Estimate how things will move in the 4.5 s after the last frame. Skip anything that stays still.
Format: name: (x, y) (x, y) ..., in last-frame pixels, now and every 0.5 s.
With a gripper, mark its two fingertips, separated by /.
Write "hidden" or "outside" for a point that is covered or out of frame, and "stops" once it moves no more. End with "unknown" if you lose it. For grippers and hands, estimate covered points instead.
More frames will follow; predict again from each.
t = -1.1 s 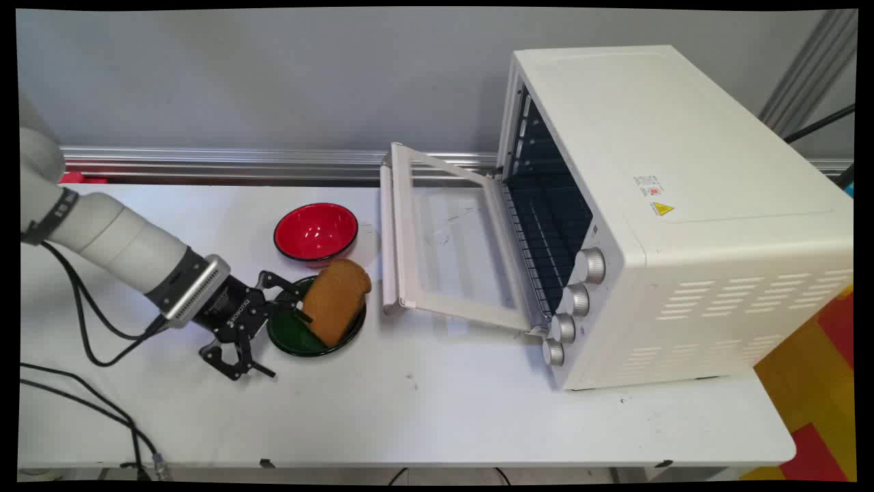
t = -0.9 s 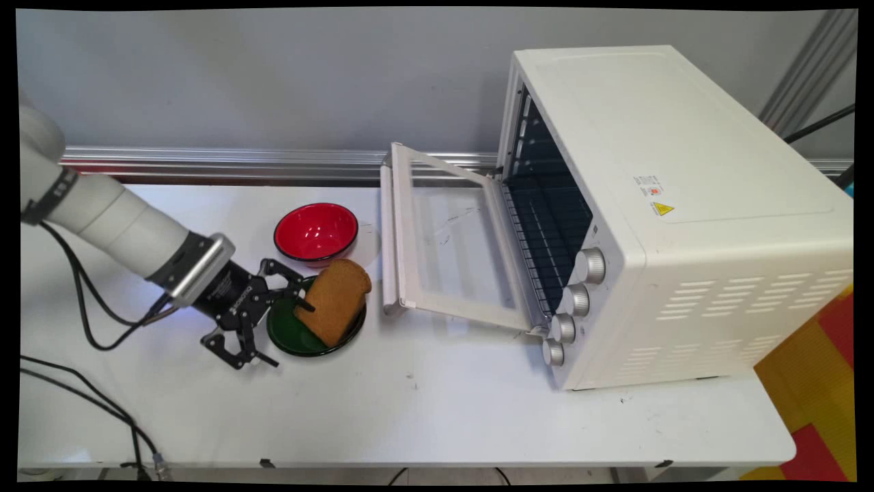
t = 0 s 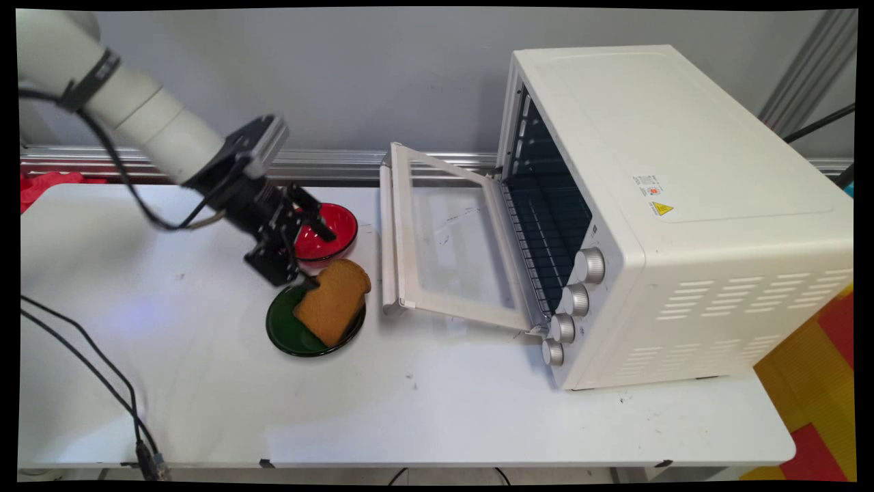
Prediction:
white-framed glass oven door: (448, 241) (448, 241) (448, 241) (448, 241) (448, 241) (448, 240) (450, 236) (452, 233) (462, 224) (478, 212)
black robot gripper: (318, 284)/(333, 238) (331, 252)/(340, 211) (339, 235)/(344, 200) (349, 225)/(352, 212) (358, 231)/(361, 225) (370, 238)/(372, 232) (378, 233)/(380, 228) (385, 228)/(387, 223) (406, 213)/(407, 207) (433, 192)/(435, 186)

